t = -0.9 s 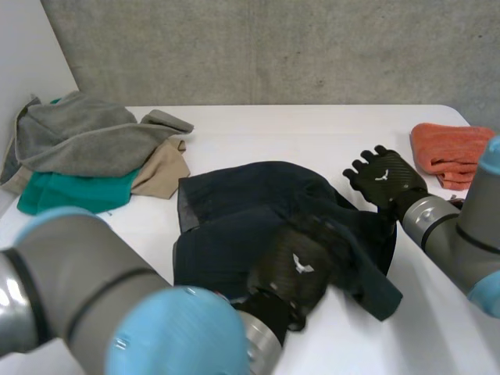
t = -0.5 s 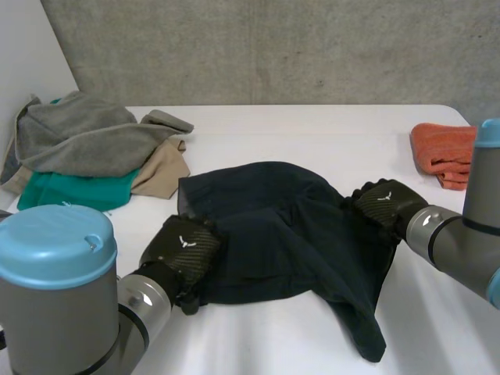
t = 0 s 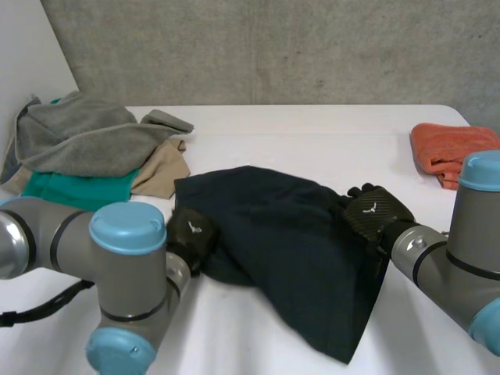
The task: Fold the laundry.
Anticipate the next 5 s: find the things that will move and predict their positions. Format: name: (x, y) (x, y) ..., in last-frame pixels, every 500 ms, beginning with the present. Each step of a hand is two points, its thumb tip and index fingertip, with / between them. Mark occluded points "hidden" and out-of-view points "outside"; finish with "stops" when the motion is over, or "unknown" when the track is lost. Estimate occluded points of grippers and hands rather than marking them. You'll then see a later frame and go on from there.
dark navy shorts: (291, 244) (259, 208) (253, 217) (250, 203) (250, 137) (264, 121) (315, 215) (321, 215) (280, 159) (263, 138) (270, 182)
left robot hand: (206, 262)/(220, 237) (270, 209)/(290, 160) (272, 227)/(299, 178) (197, 288)/(223, 227) (129, 118)/(141, 87) outside (188, 131)/(193, 97) (222, 206)/(233, 181) (149, 85)/(162, 58) outside (177, 59)/(185, 42)
right robot hand: (366, 254)/(333, 211) (383, 248)/(352, 190) (379, 249)/(346, 189) (363, 228)/(330, 190) (389, 123)/(368, 96) (418, 43)/(407, 26) (360, 132)/(351, 112) (384, 120)/(370, 102) (415, 91)/(402, 69) outside (373, 114)/(366, 95)

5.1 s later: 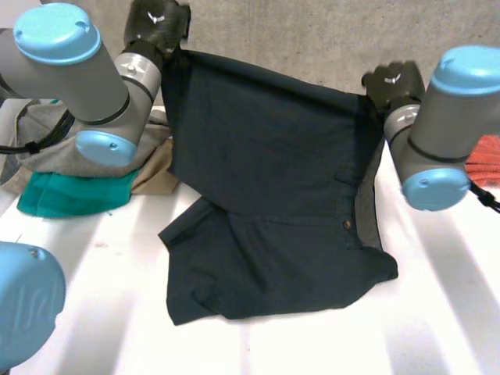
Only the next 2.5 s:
dark navy shorts: (272, 194) (267, 224) (265, 222) (263, 213) (279, 238) (289, 228)
left robot hand: (177, 59)/(185, 42) (171, 157)/(186, 113) (184, 221)/(201, 180) (202, 277)/(219, 245) (191, 280)/(207, 256) (203, 181)/(216, 158)
right robot hand: (373, 114)/(366, 95) (388, 223)/(357, 175) (378, 251)/(350, 205) (362, 258)/(342, 222) (383, 283)/(364, 259) (392, 217)/(373, 194)

